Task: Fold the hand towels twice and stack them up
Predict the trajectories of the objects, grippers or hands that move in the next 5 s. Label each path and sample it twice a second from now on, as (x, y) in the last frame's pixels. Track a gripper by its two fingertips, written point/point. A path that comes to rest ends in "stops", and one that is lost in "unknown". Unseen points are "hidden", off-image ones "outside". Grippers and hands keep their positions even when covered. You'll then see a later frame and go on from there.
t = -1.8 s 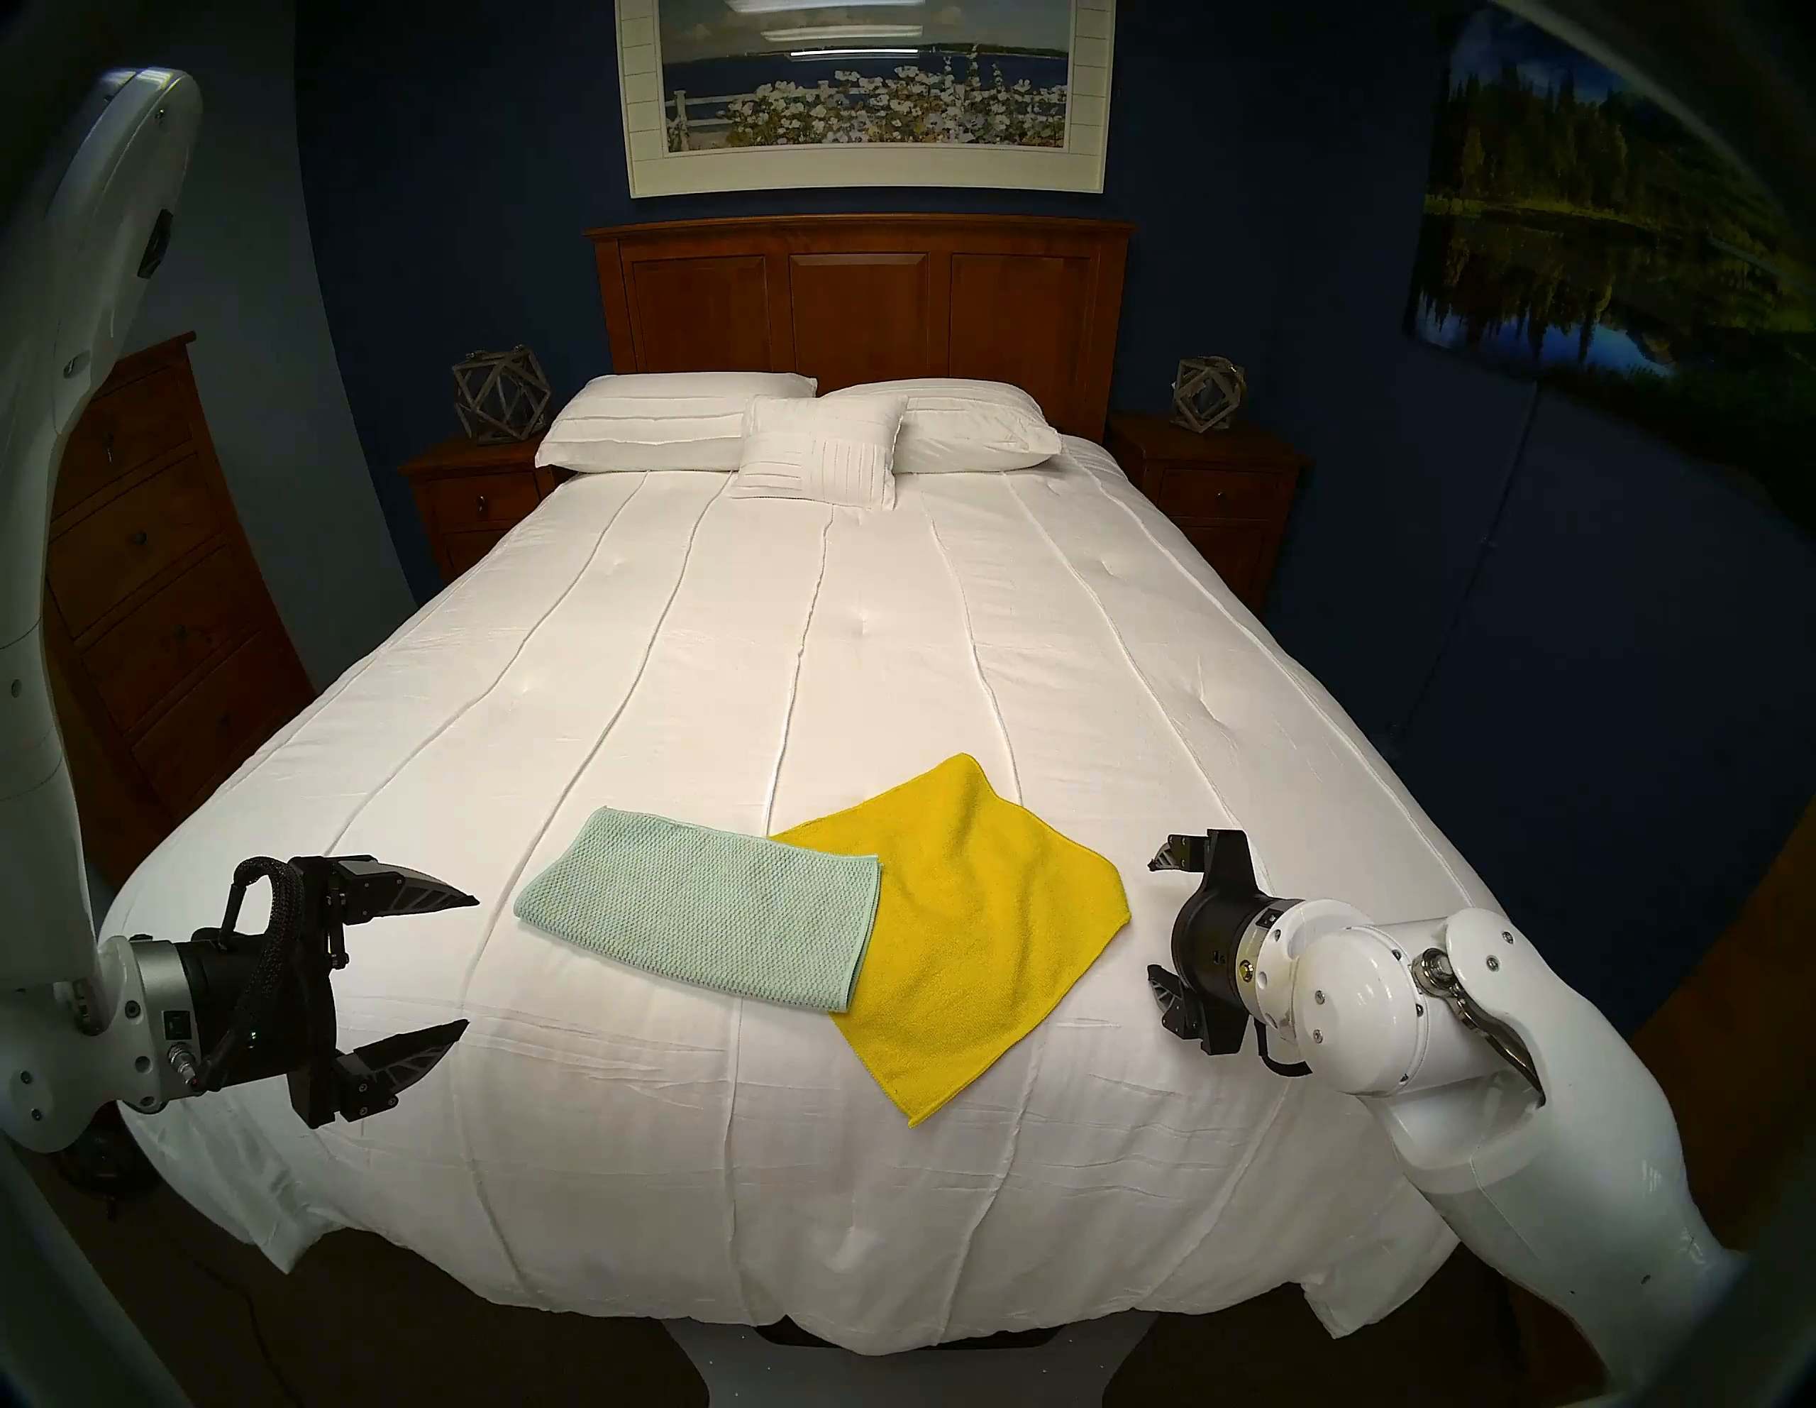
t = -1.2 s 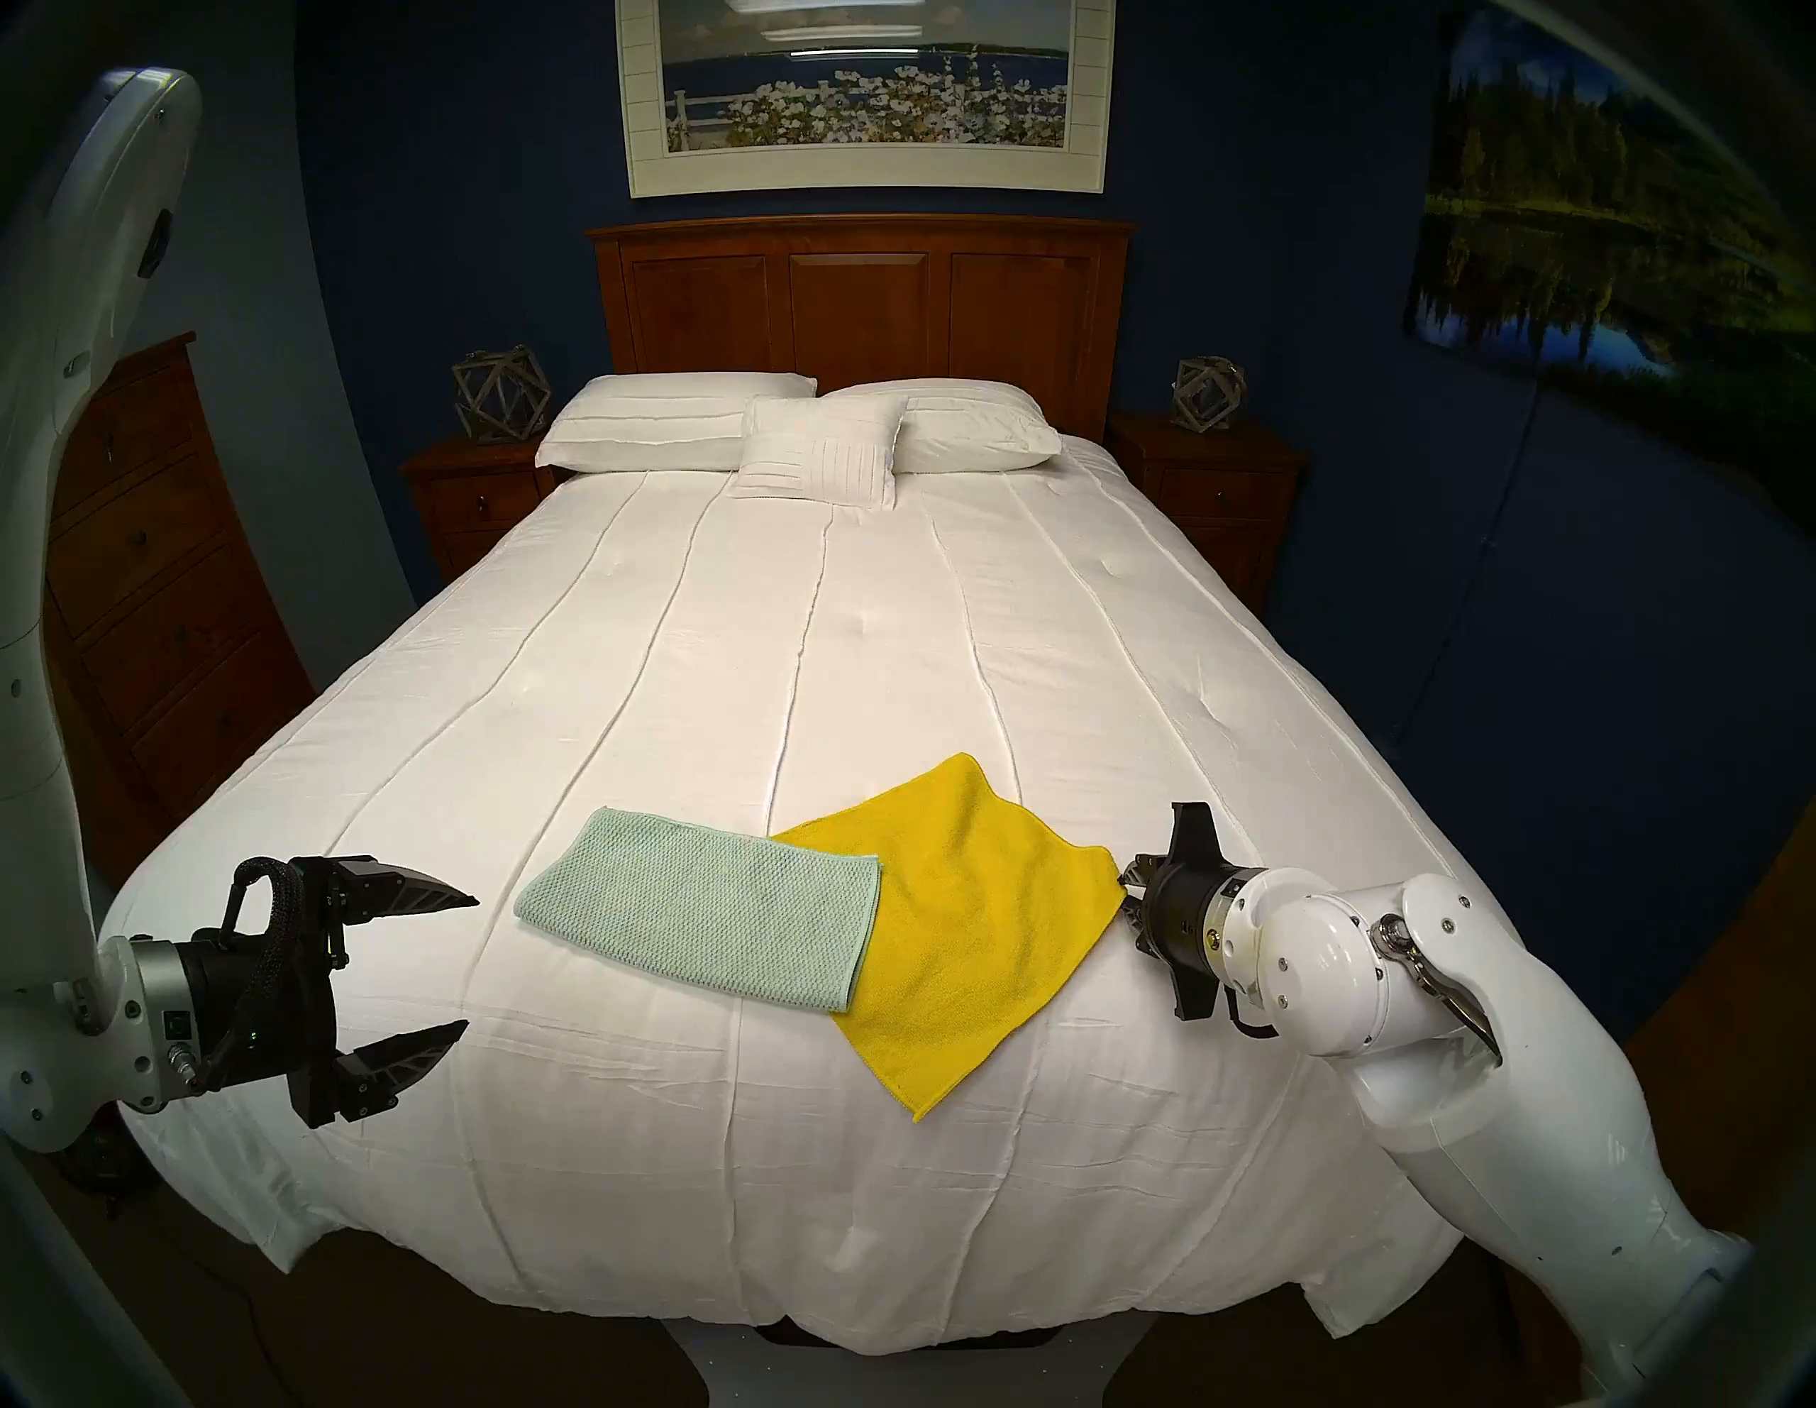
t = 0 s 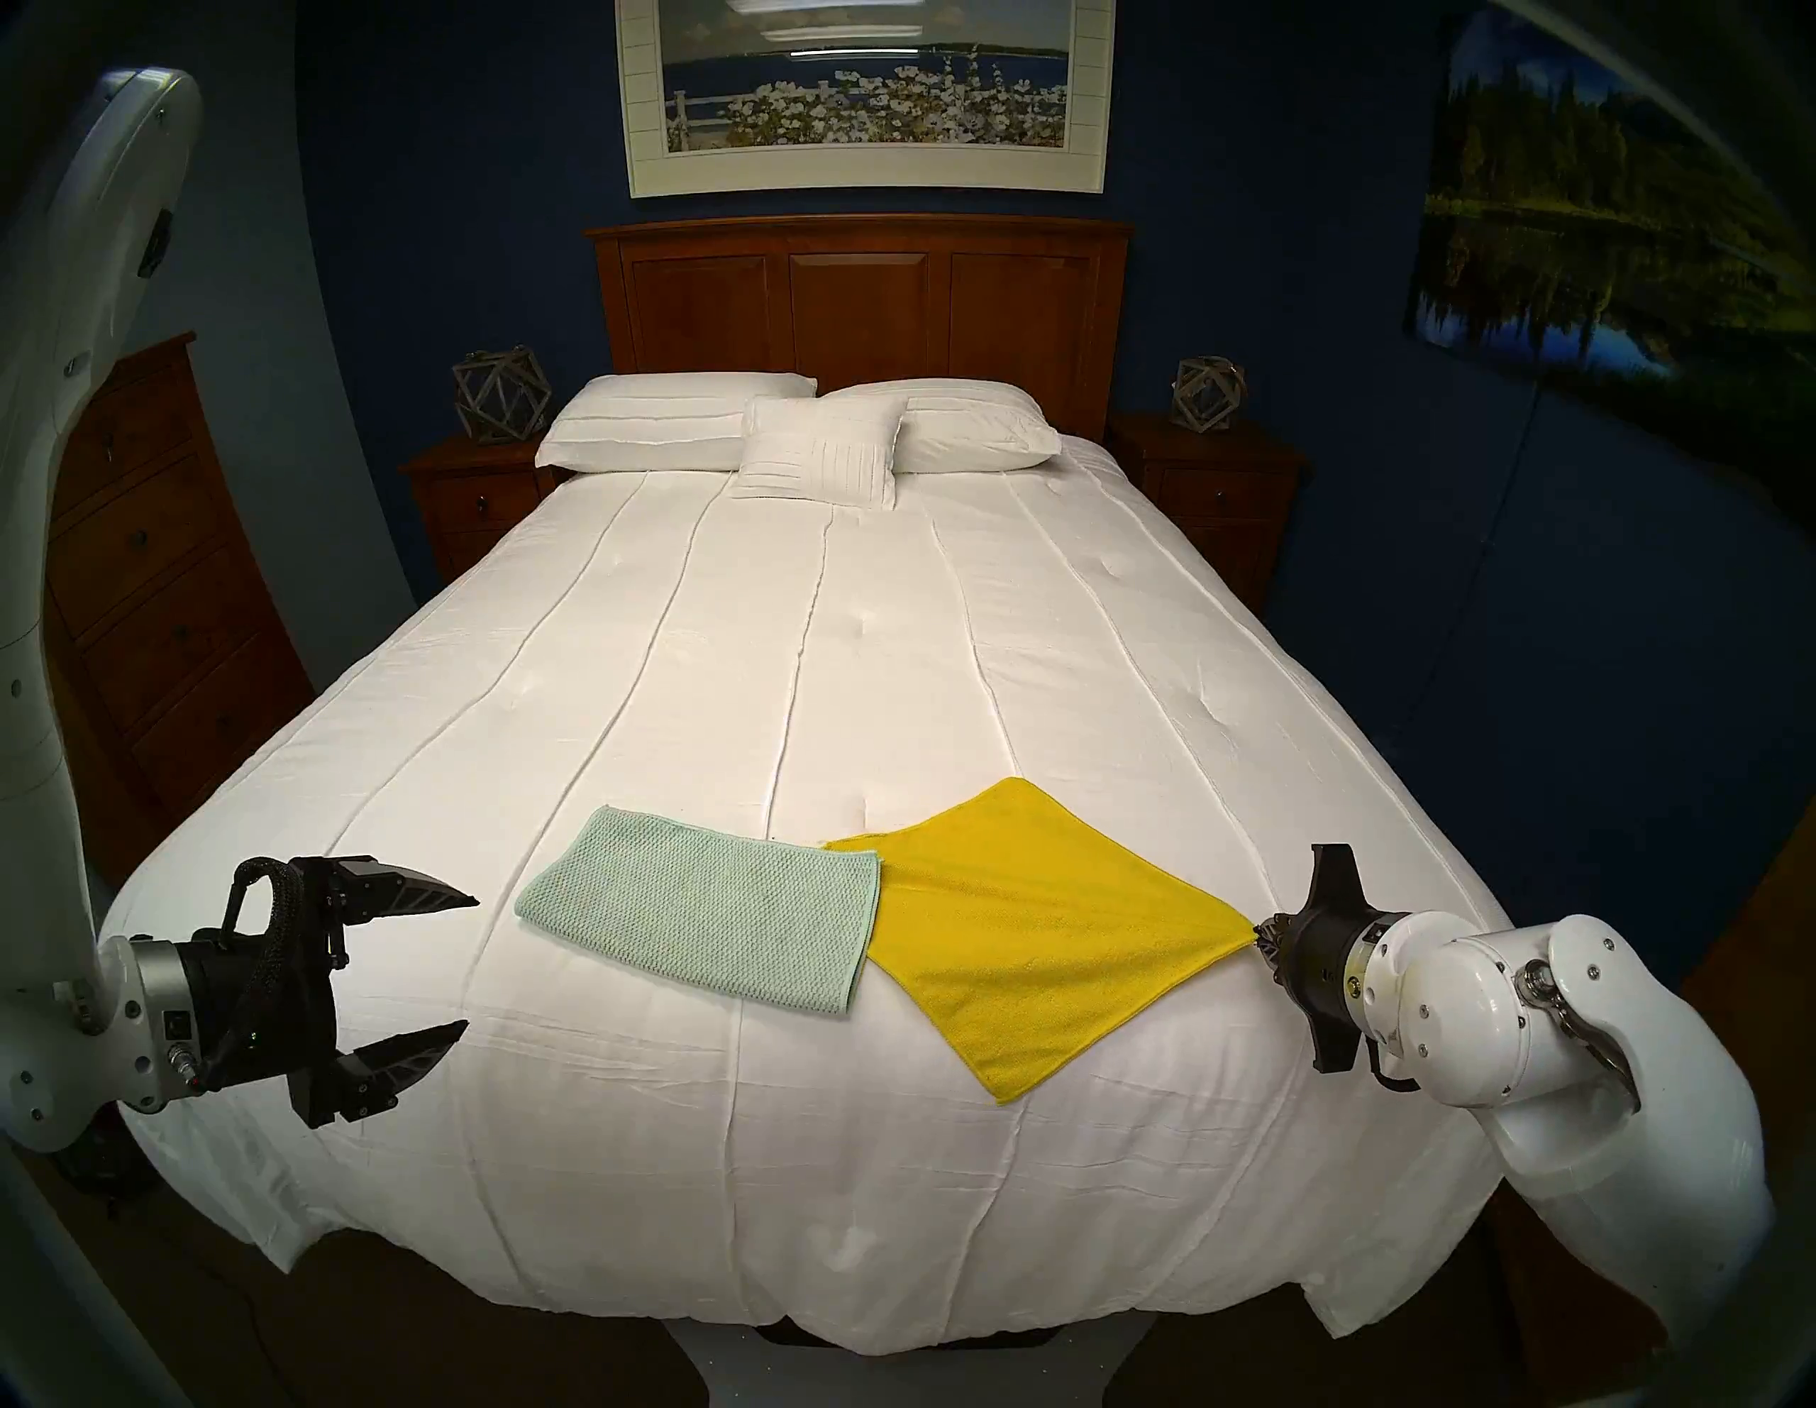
yellow hand towel: (1030, 925) (1056, 934) (1082, 943) (1099, 949) (1099, 950) (1100, 951) (1100, 958) stops
robot's right gripper: (1258, 935)/(1258, 932) (1318, 973)/(1318, 970) (1319, 1042)/(1319, 951) (1173, 1059)/(1174, 955) (1066, 1103)/(1062, 998) (1057, 1096)/(1047, 991) (1049, 1034)/(1049, 932) (1040, 1219)/(1017, 1106) (1105, 1288)/(1068, 1181) (1152, 1250)/(1107, 1157) (1195, 1175)/(1157, 1088)

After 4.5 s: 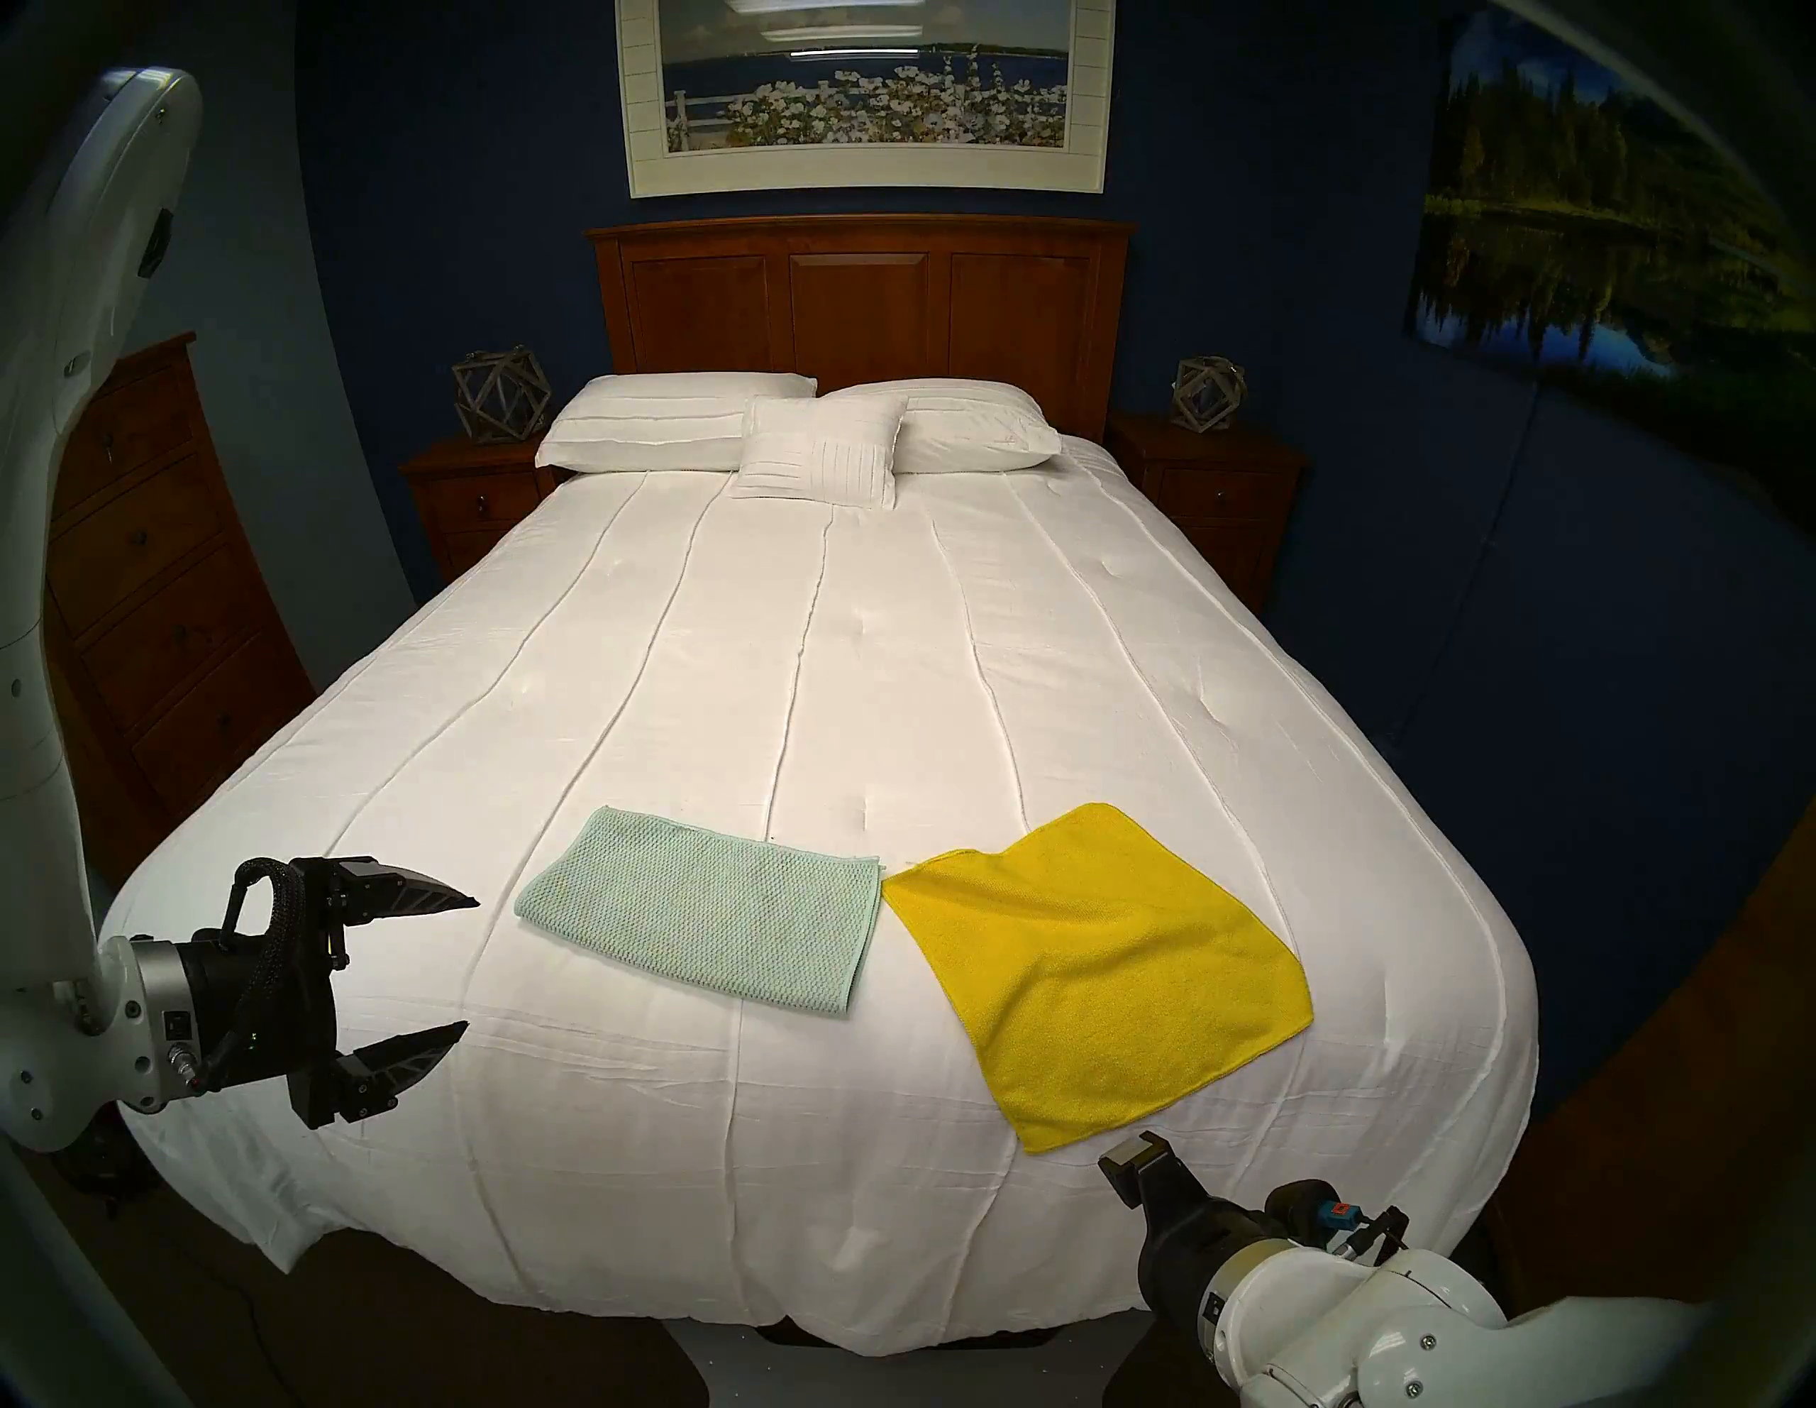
robot's right gripper: (1152, 1250)/(1107, 1157) (1195, 1175)/(1157, 1088) (1190, 1164)/(1160, 1074) (1161, 1137)/(1132, 1046) (1175, 1145)/(1145, 1055) (1173, 1121)/(1148, 1034) (1161, 1085)/(1147, 1035) (1171, 1093)/(1162, 1062) (1177, 1099)/(1168, 1065) (1172, 1092)/(1163, 1055) (1151, 1033)/(1150, 1030)

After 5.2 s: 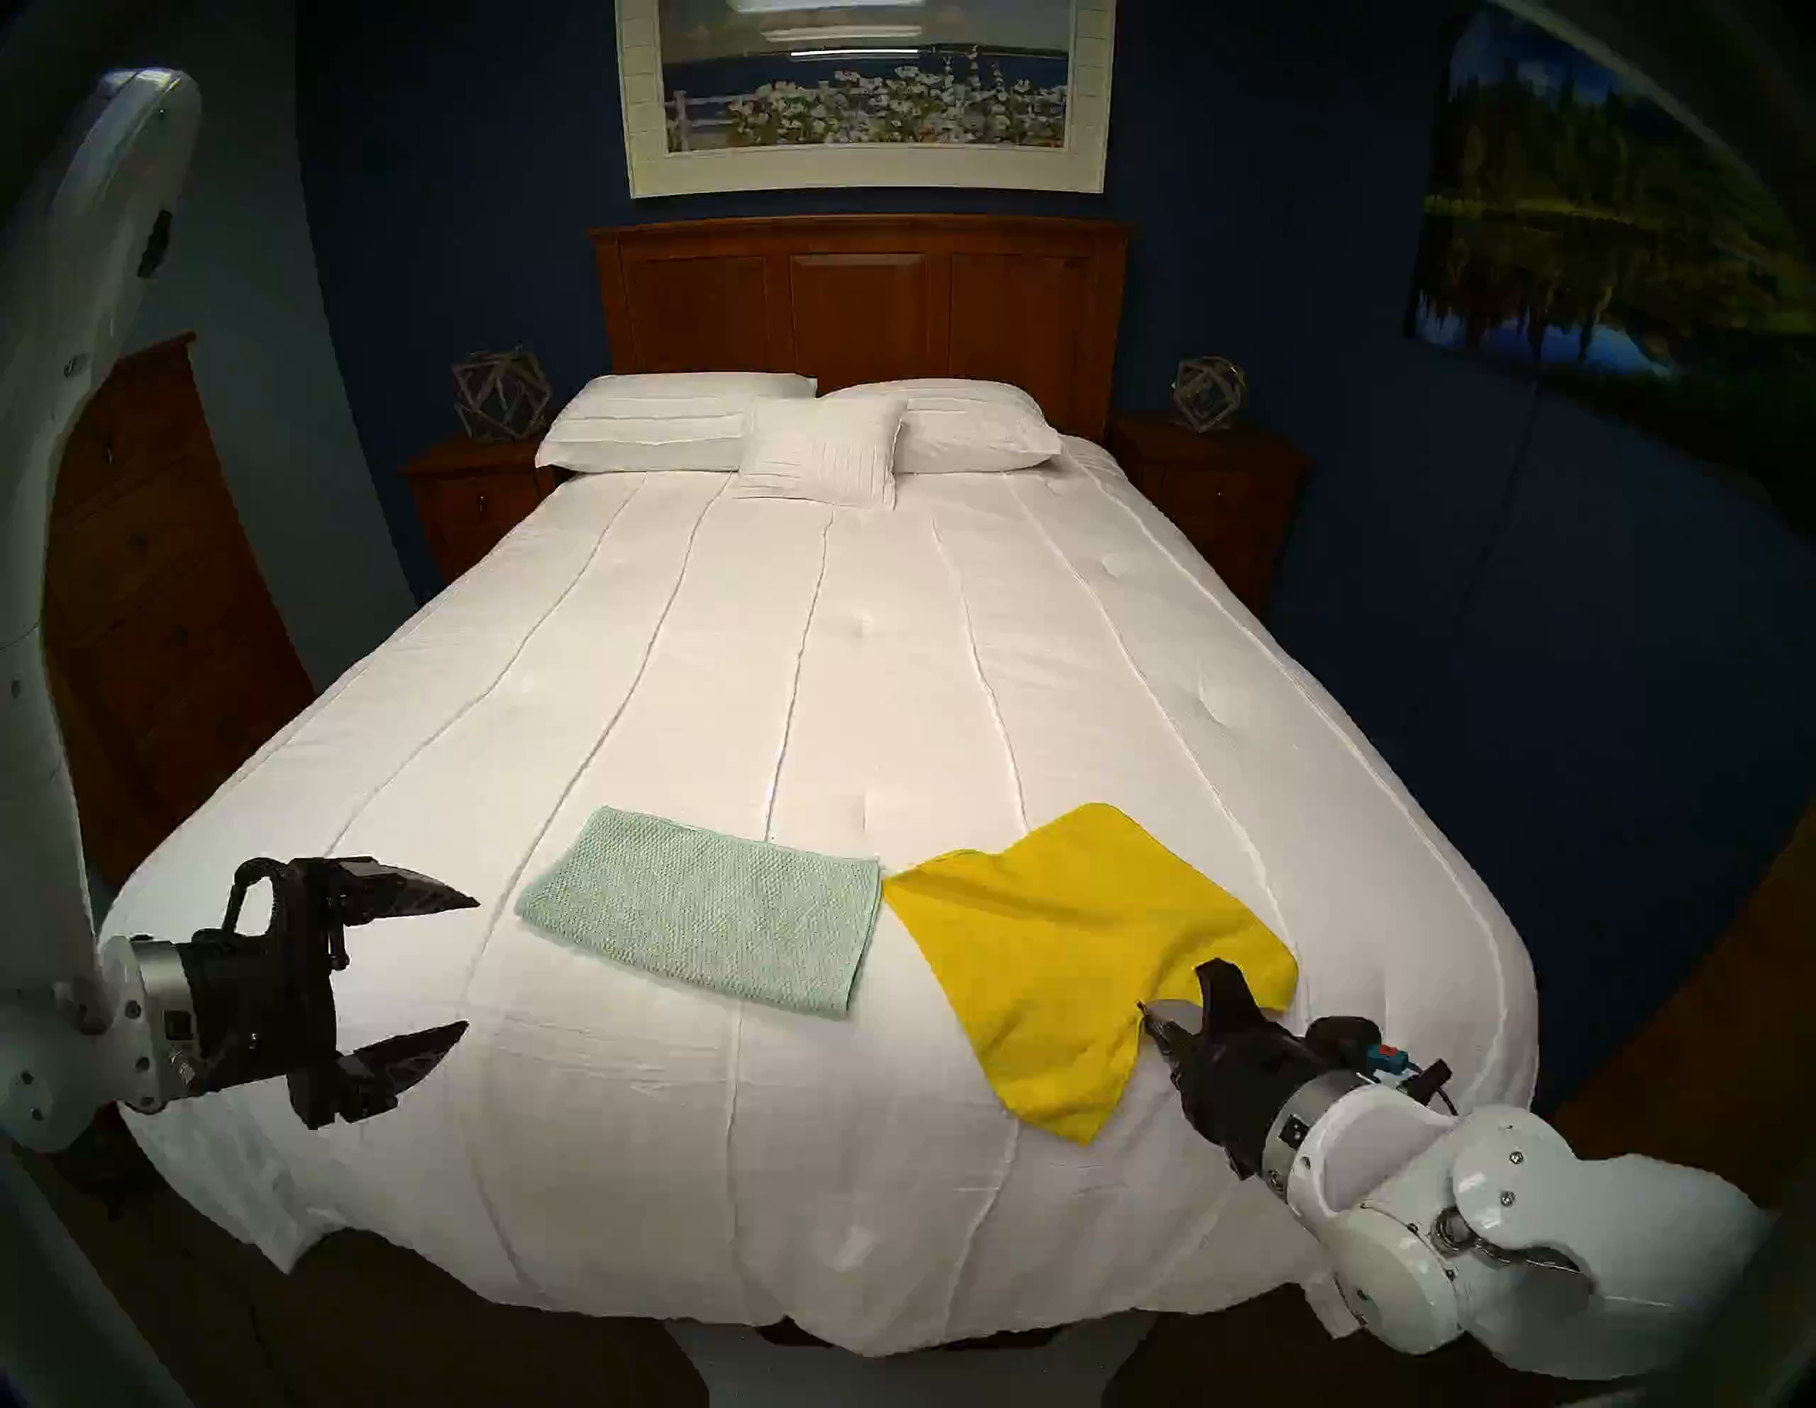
yellow hand towel: (1087, 954) (1070, 938) (1053, 922) (1036, 905) stops
robot's right gripper: (1143, 1006)/(1142, 1003) (1107, 926)/(1106, 923) (1078, 871)/(1077, 868) (1030, 846)/(1030, 843) (983, 842)/(982, 835) (999, 857)/(972, 769) (1076, 856)/(1051, 760) (1078, 939)/(1050, 838) (1058, 974)/(1030, 874) (1035, 953)/(1017, 887) (994, 912)/(993, 909)

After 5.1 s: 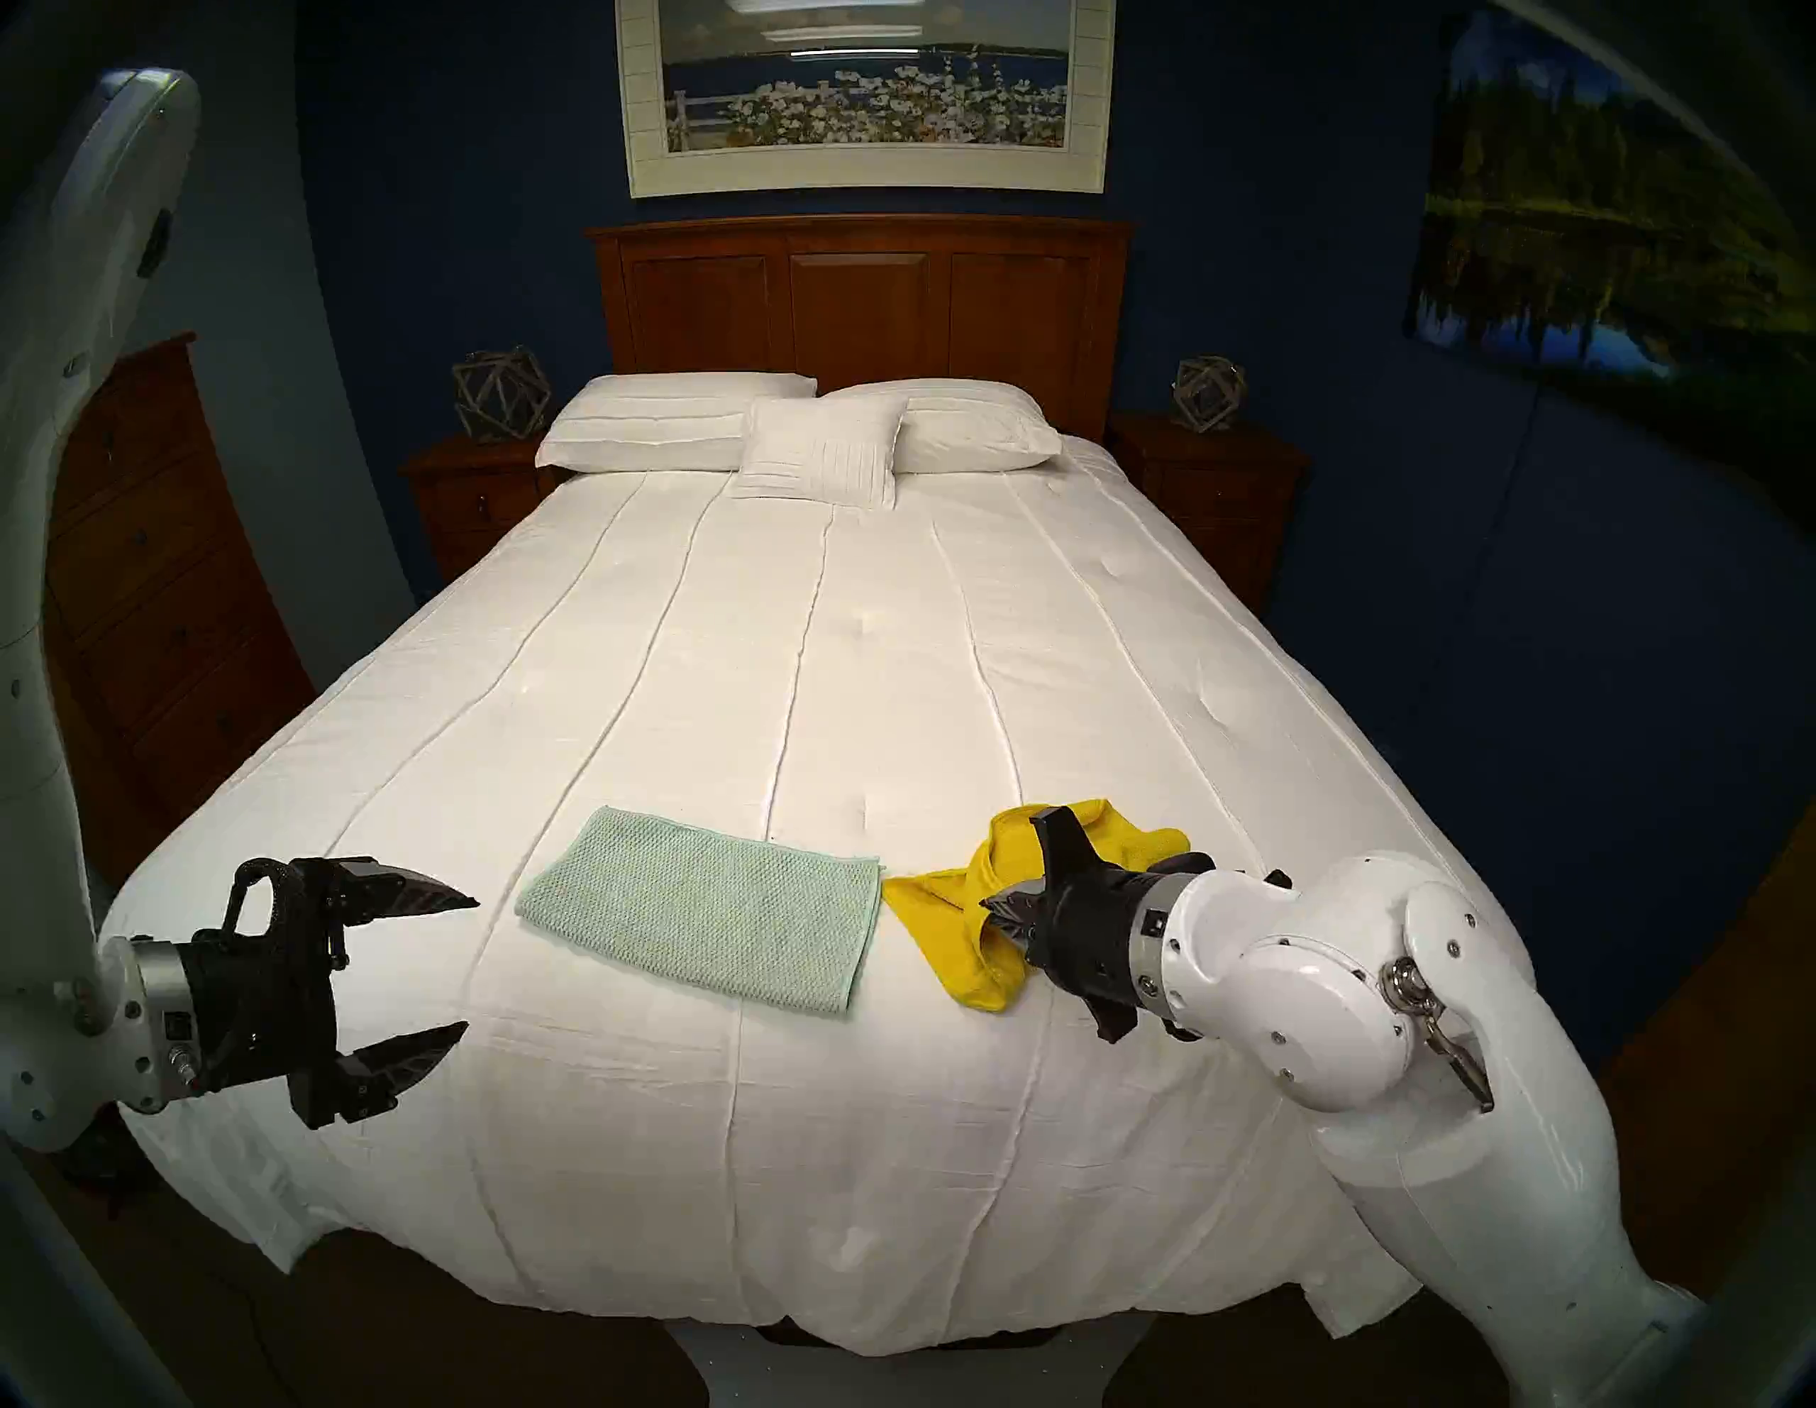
robot's right gripper: (983, 907)/(982, 903) (934, 877)/(932, 874) (901, 859)/(900, 855) (918, 897)/(913, 882) (1022, 889)/(1004, 790) (1175, 919)/(1154, 817) (1220, 931)/(1200, 828) (1171, 944)/(1150, 849) (1169, 929)/(1150, 844) (1164, 893)/(1148, 820) (1159, 883)/(1144, 818)

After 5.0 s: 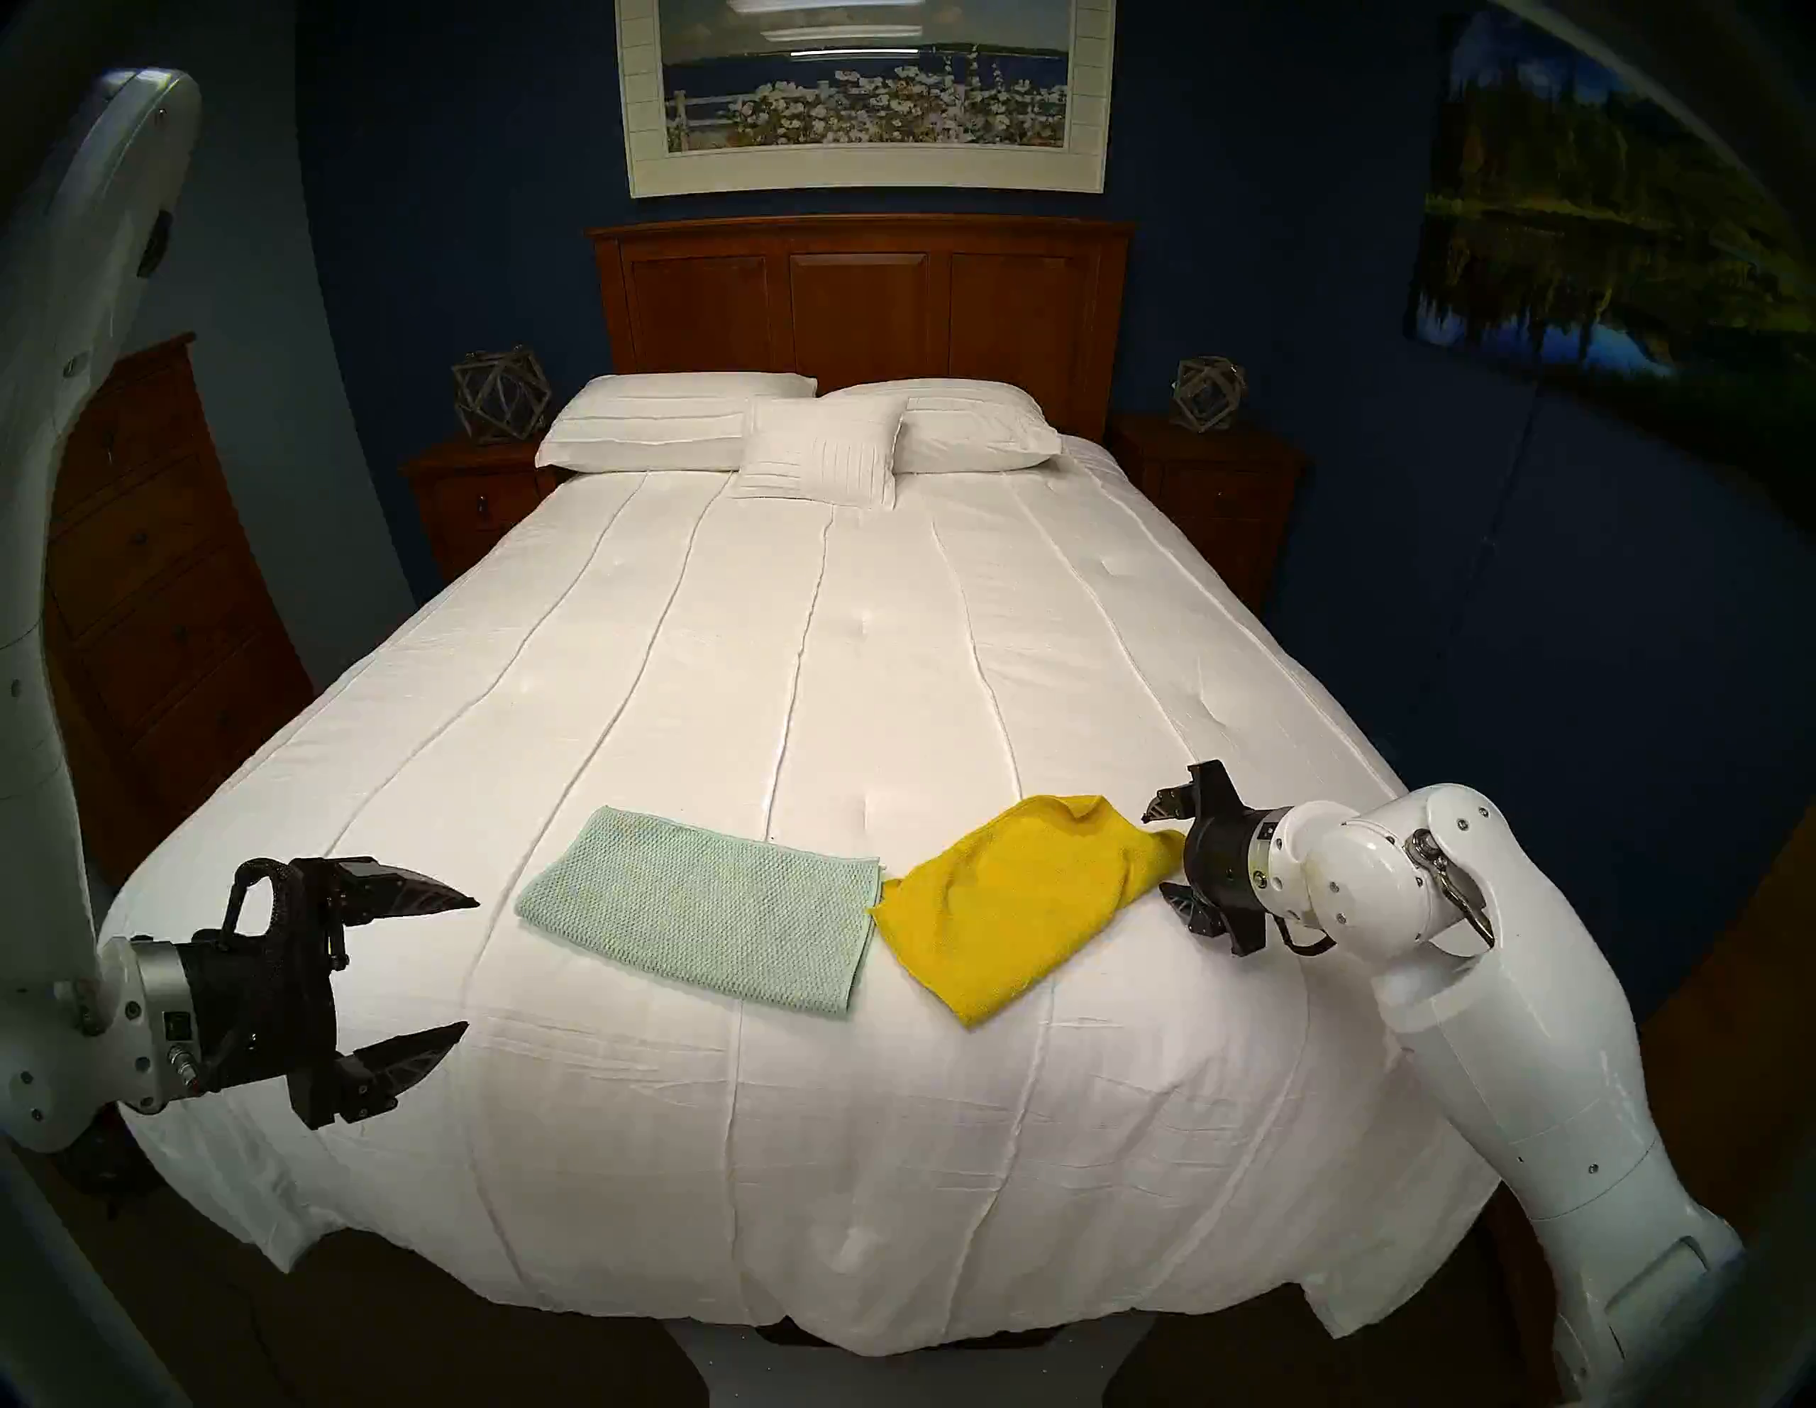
yellow hand towel: (1021, 900) (1016, 903) (1024, 891) (1037, 892) (1049, 893) (1061, 894) (1039, 900) (1027, 900) (1021, 903) (1017, 912) (1020, 919)
robot's right gripper: (1159, 883)/(1144, 818) (1144, 869)/(1135, 830) (1169, 842)/(1168, 832) (1213, 843)/(1212, 840) (1185, 839)/(1184, 836) (1138, 843)/(1137, 841) (1079, 866)/(1078, 863) (1031, 877)/(1029, 874) (1021, 895)/(1020, 892) (1001, 919)/(993, 906) (1033, 958)/(1006, 907)

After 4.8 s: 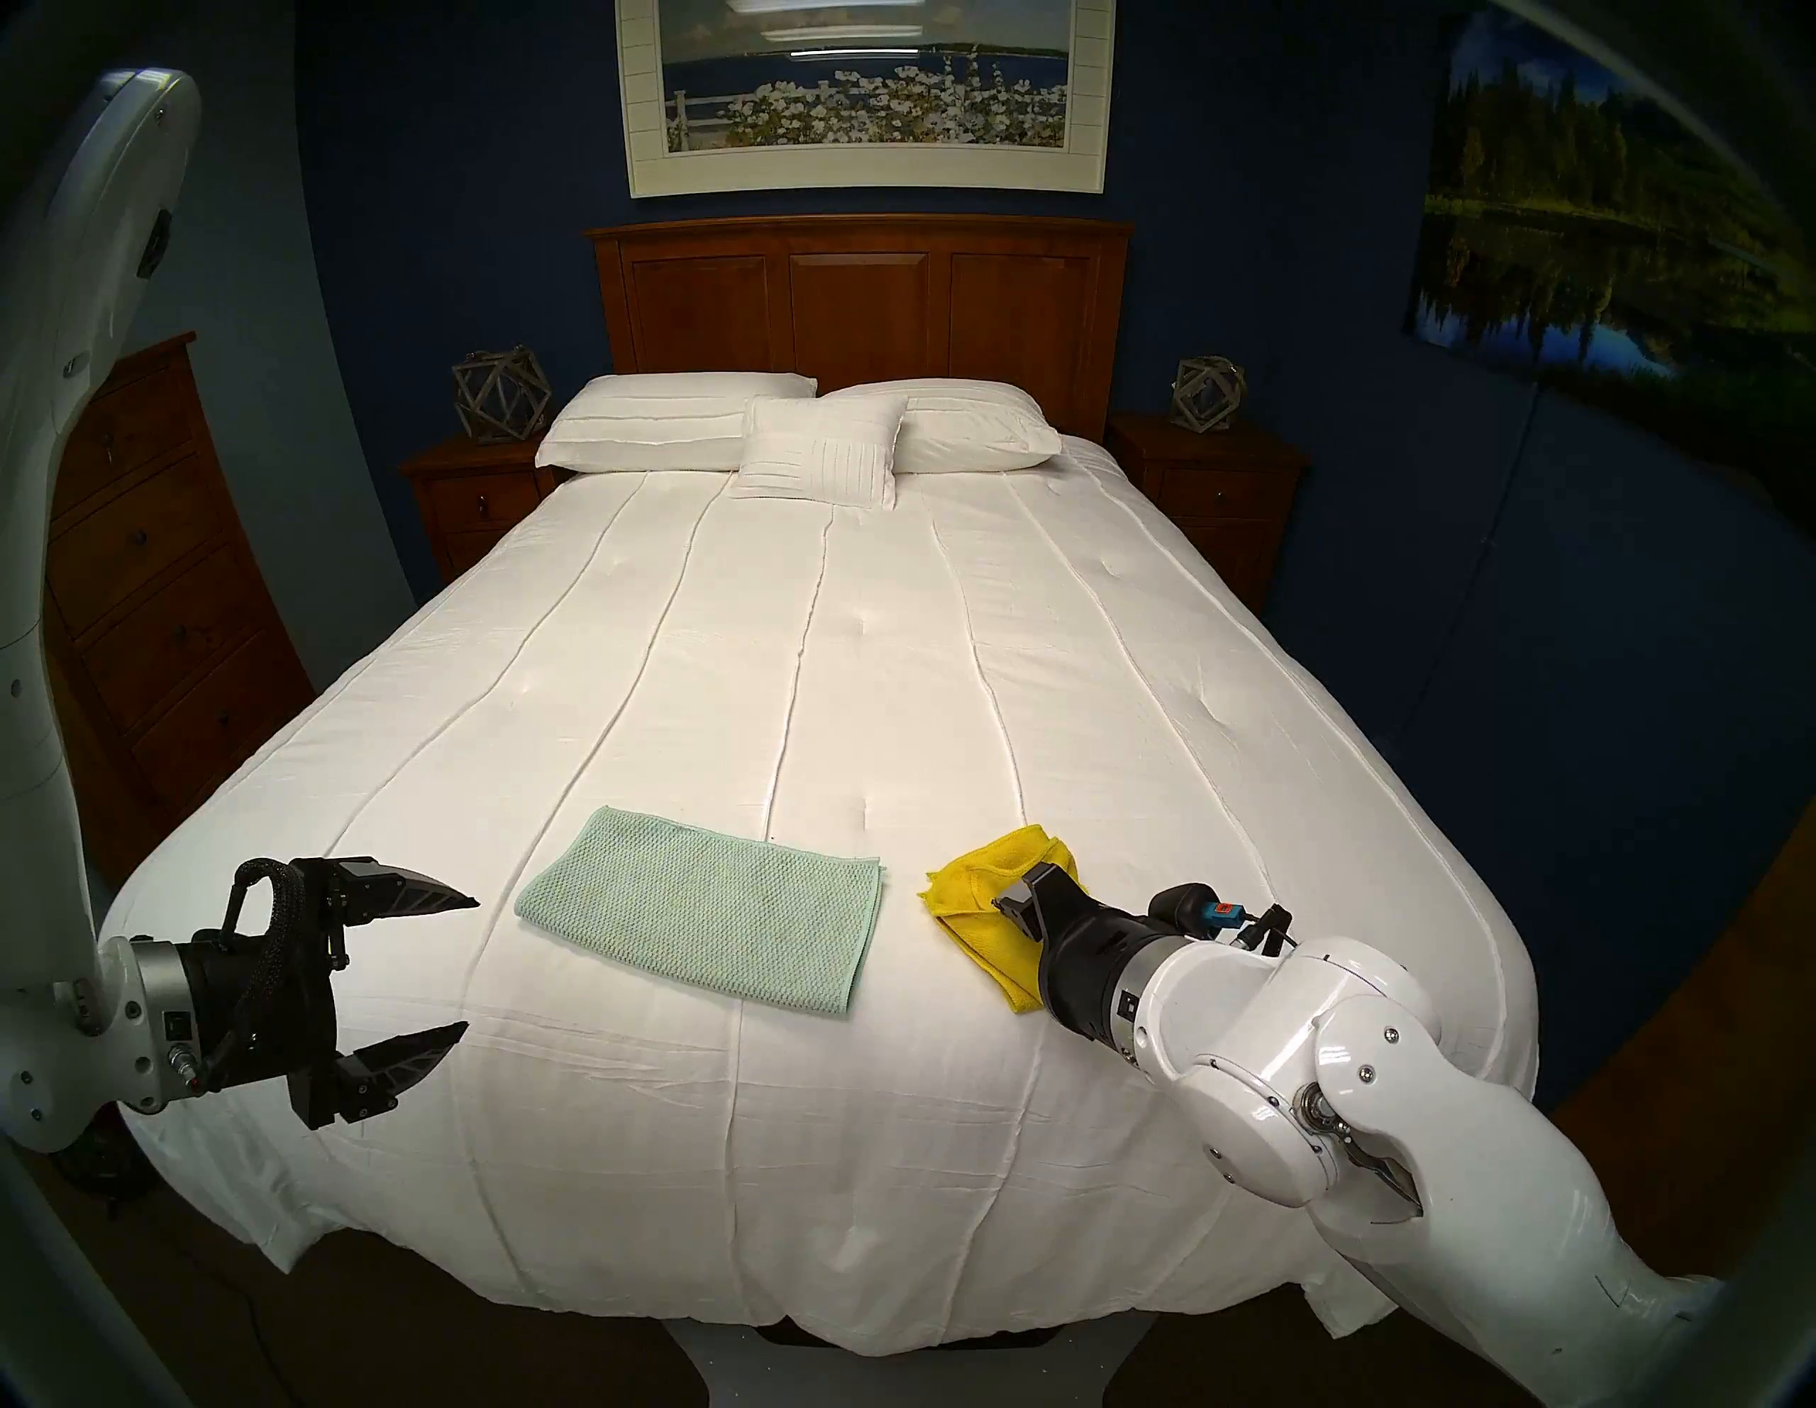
robot's right gripper: (1018, 939)/(1005, 916) (1037, 966)/(996, 884) (1023, 952)/(976, 875) (1004, 963)/(933, 911) (1014, 933)/(935, 890) (1019, 901)/(946, 847) (1020, 902)/(947, 847) (1021, 900)/(949, 845) (1027, 945)/(953, 889) (1079, 846)/(1029, 768) (1147, 867)/(1112, 783)

